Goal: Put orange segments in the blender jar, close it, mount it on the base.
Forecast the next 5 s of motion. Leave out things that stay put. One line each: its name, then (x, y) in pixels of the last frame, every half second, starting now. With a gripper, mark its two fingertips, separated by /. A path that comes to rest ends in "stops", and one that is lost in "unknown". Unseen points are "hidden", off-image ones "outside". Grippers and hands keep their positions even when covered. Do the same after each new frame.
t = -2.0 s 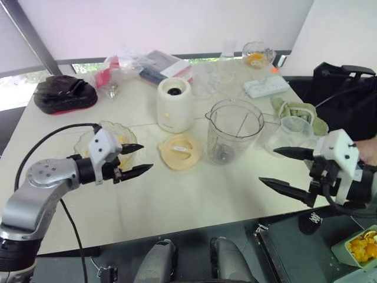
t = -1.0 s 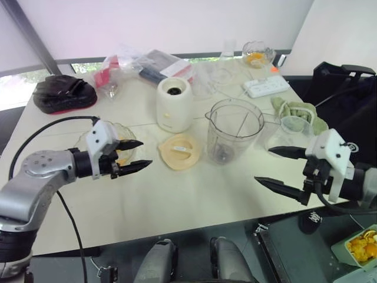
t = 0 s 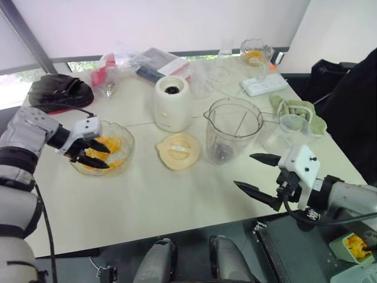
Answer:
orange segment: (115, 153) (117, 153) (117, 154) (118, 156) (120, 156) (119, 155) (120, 155) (120, 155) (120, 155) (121, 154) (123, 152)
left gripper: (111, 152)/(110, 167) (113, 160)/(110, 172) (114, 163)/(111, 173) (119, 167)/(116, 169) (122, 159)/(120, 160) (108, 136)/(107, 138) (118, 140)/(119, 144) (116, 140)/(120, 151) (116, 148)/(119, 162) (120, 150)/(122, 164) (125, 147)/(128, 160)
right gripper: (249, 155)/(233, 181) (248, 156)/(232, 182) (248, 154)/(234, 181) (251, 153)/(236, 180) (251, 150)/(236, 177) (244, 147)/(231, 174) (243, 146)/(230, 174) (240, 152)/(226, 178) (238, 157)/(223, 183) (236, 156)/(221, 182) (236, 153)/(223, 180)

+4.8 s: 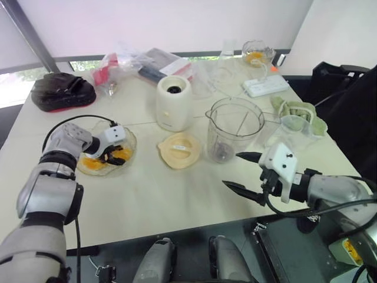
orange segment: (123, 153) (124, 152) (129, 150) (130, 149) (127, 150) (126, 150) (123, 147) (113, 134) (116, 104) (174, 52) (199, 75)
scalloped glass bowl of orange segments: (105, 148) (107, 148) (113, 146) (115, 146) (112, 146) (112, 146) (109, 147) stops
clear plastic measuring cup: (288, 136) (289, 136) (293, 137) (296, 138) (294, 138) (294, 138) (292, 137) stops
left gripper: (123, 148)/(125, 162) (128, 146)/(130, 158) (132, 144)/(137, 157) (133, 143)/(139, 156) (129, 144)/(134, 156) (128, 146)/(132, 154) (125, 145)/(127, 148) (117, 131)/(118, 133) (121, 102)/(122, 105) (178, 49)/(179, 52) (207, 49)/(210, 59)
right gripper: (235, 154)/(221, 180) (237, 152)/(226, 179) (242, 152)/(230, 179) (244, 152)/(232, 178) (243, 151)/(231, 177) (243, 150)/(231, 176) (241, 150)/(229, 177) (237, 152)/(225, 178) (235, 151)/(222, 177) (235, 151)/(221, 174) (251, 157)/(232, 178)

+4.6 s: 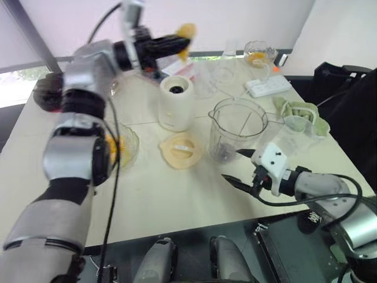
orange segment: (185, 41) (203, 83) (220, 125) (231, 150) (217, 149) (224, 150) (223, 149) stops
scalloped glass bowl of orange segments: (107, 149) (106, 149) (106, 149) (105, 149) (85, 156) (98, 156) (97, 157) (95, 158) (93, 159) stops
clear plastic measuring cup: (291, 136) (291, 136) (290, 136) (289, 136) (271, 134) (280, 134) (278, 133) (277, 132) (275, 133) (275, 133) (278, 130)
pale yellow blender lid: (182, 150) (182, 150) (182, 150) (181, 151) (169, 153) (176, 153) (175, 153) (174, 153) stops
clear blender jar: (235, 130) (235, 130) (234, 130) (233, 130) (220, 130) (226, 130) (224, 130) (223, 130) stops
left gripper: (189, 38)/(190, 42) (211, 52)/(215, 64) (234, 66)/(239, 86) (216, 85)/(221, 108) (194, 137)/(199, 162) (193, 144)/(200, 170) (190, 142)/(198, 167) (188, 143)/(196, 168) (186, 143)/(195, 168) stops
right gripper: (236, 151)/(221, 174) (255, 158)/(235, 179) (275, 166)/(250, 183) (319, 164)/(285, 175) (352, 168)/(320, 170) (321, 132)/(291, 134) (326, 139)/(295, 142) (326, 133)/(298, 134) (319, 131)/(295, 133) (309, 130)/(297, 132) (307, 126)/(299, 128)

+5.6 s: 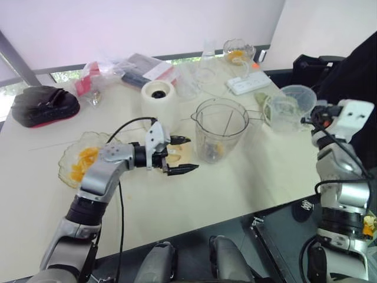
clear plastic measuring cup: (291, 108) (290, 87) (267, 83) (255, 87) (273, 99) (299, 115) (303, 137) (299, 141) (299, 144) stops
right gripper: (323, 105)/(315, 107) (326, 80)/(319, 83) (297, 54)/(293, 58) (278, 54)/(274, 58) (301, 79)/(296, 82) (330, 110)/(323, 112) (331, 139)/(324, 140) (325, 144)/(317, 146) (326, 149)/(314, 151) (333, 154)/(312, 158) (330, 155)/(302, 157)

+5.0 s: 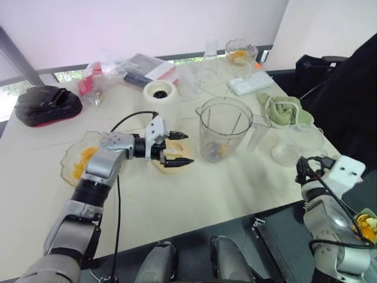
pale yellow blender lid: (172, 154) (173, 154) (173, 154) (174, 154) (174, 154) (176, 155) (169, 153) (170, 130) (168, 118) (170, 110) (175, 93)
left gripper: (188, 137)/(194, 160) (178, 131)/(179, 154) (177, 138)/(176, 160) (176, 142)/(174, 161) (178, 147)/(177, 159) (183, 147)/(183, 154) (174, 145)/(176, 153) (174, 121)/(178, 130) (172, 109)/(176, 119) (174, 100)/(179, 110) (179, 82)/(184, 94)
right gripper: (330, 155)/(302, 157) (304, 140)/(277, 147) (262, 147)/(244, 160) (246, 153)/(230, 168) (250, 155)/(233, 169) (257, 156)/(239, 169) (262, 151)/(243, 162) (280, 143)/(256, 147) (281, 133)/(257, 136) (272, 127)/(252, 130) (264, 124)/(249, 127)

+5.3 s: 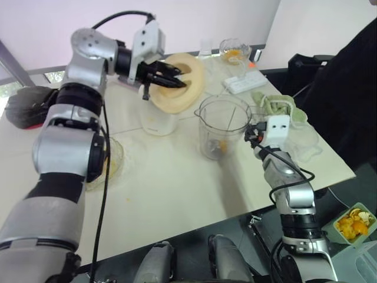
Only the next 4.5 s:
orange segment: (223, 146) (208, 149) (204, 152) (204, 153) (204, 154) stops
pale yellow blender lid: (177, 83) (202, 102) (205, 114) (201, 116) (198, 122) (199, 127) (198, 121) (195, 120) stops
clear blender jar: (223, 127) (206, 130) (202, 133) (200, 135) (198, 136) (199, 137) (199, 138) (197, 138) stops
left gripper: (181, 72)/(187, 85) (209, 92)/(210, 106) (213, 104)/(212, 117) (209, 107)/(209, 120) (207, 115)/(205, 127) (207, 119)/(206, 131) (205, 112)/(207, 122) (201, 110)/(205, 119) (203, 83)/(206, 91) (203, 39)/(206, 43)
right gripper: (259, 123)/(247, 124) (238, 126)/(231, 128) (234, 128)/(227, 130) (233, 129)/(226, 130) (232, 129)/(225, 131) (232, 131)/(226, 133) (231, 128)/(225, 130) (228, 126)/(222, 128) stops

